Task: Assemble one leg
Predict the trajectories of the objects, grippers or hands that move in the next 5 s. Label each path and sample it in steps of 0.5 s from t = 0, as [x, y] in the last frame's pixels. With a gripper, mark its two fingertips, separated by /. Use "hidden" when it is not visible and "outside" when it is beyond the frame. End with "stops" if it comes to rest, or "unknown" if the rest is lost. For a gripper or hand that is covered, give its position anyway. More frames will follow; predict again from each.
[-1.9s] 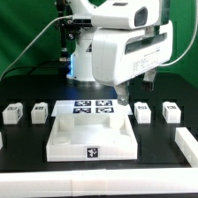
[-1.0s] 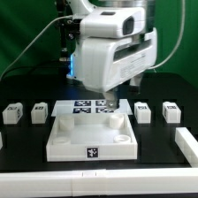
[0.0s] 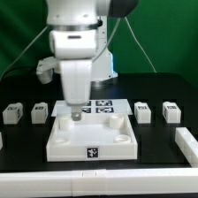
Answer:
white square tabletop: [92, 137] [92, 137] [92, 137] [92, 137] [92, 136] [93, 136] [93, 136] [107, 137] [130, 139] [138, 141] [137, 143]
gripper: [81, 117]/[77, 104] [75, 118]/[75, 106] [82, 121]/[82, 108] [87, 120]/[86, 108] [86, 115]/[86, 113] [86, 115]/[86, 114] [86, 115]/[86, 114] [97, 114]/[97, 113] [127, 114]/[127, 113] [123, 119]/[122, 118] [128, 120]/[128, 119]

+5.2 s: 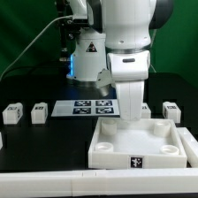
white square tabletop: [137, 144] [138, 145] [143, 147] [142, 147] [140, 149] [139, 150] [143, 151] stops
gripper: [130, 121]/[130, 119] [131, 122]/[131, 120] [128, 123]/[127, 122] [129, 124]/[128, 123] [130, 126]/[130, 125] [131, 126]/[130, 125] [130, 127]/[130, 125] [131, 130]/[129, 124] [131, 134]/[128, 121] [131, 134]/[128, 121] [128, 126]/[125, 114]

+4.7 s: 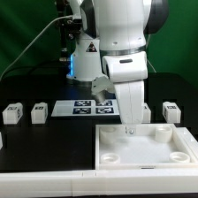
gripper: [131, 134]/[128, 121] [124, 113]/[123, 103] [135, 100]/[143, 92] [137, 97]/[161, 91] [157, 94]/[185, 90] [164, 90]/[192, 88] [195, 91]/outside [196, 94]/outside [193, 106]/outside [173, 118]/outside [167, 119]/[196, 113]

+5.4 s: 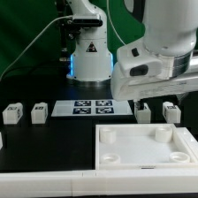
white table leg with tags: [172, 112] [172, 112] [172, 112] [172, 112] [172, 112] [173, 112] [174, 112] [175, 108] [180, 91] [188, 75] hidden
gripper: [146, 109]/[176, 105] [141, 101]/[168, 99] [153, 99]/[179, 98] [161, 106]/[187, 105] [161, 111]/[187, 110] [167, 111]/[180, 110] [168, 111]/[179, 110] [168, 111]/[179, 110] [173, 92]/[186, 91] [186, 69]/outside [188, 67]/outside

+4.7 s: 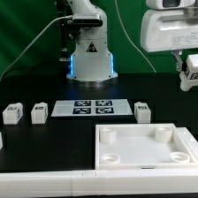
white table leg with tags: [192, 72] hidden hidden hidden [191, 101] [174, 108] [163, 122] [170, 126] [181, 125] [187, 128] [182, 135]
gripper: [186, 70]/outside outside outside outside [180, 98]/[196, 95] [161, 106]/[178, 103] [151, 120]/[167, 117] [156, 124]/[171, 121] [170, 120]/[184, 117] [181, 127]/[195, 123] [169, 134]/[184, 130]

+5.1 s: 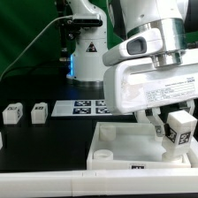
gripper: [168, 135]/[182, 131] [169, 137]/[184, 133] [161, 139]/[191, 132] [159, 139]/[193, 132] [159, 139]/[193, 132] [168, 132]/outside [173, 132]/outside [171, 133]/outside [166, 140]/outside [174, 138]/[196, 132] [175, 139]/[193, 134]

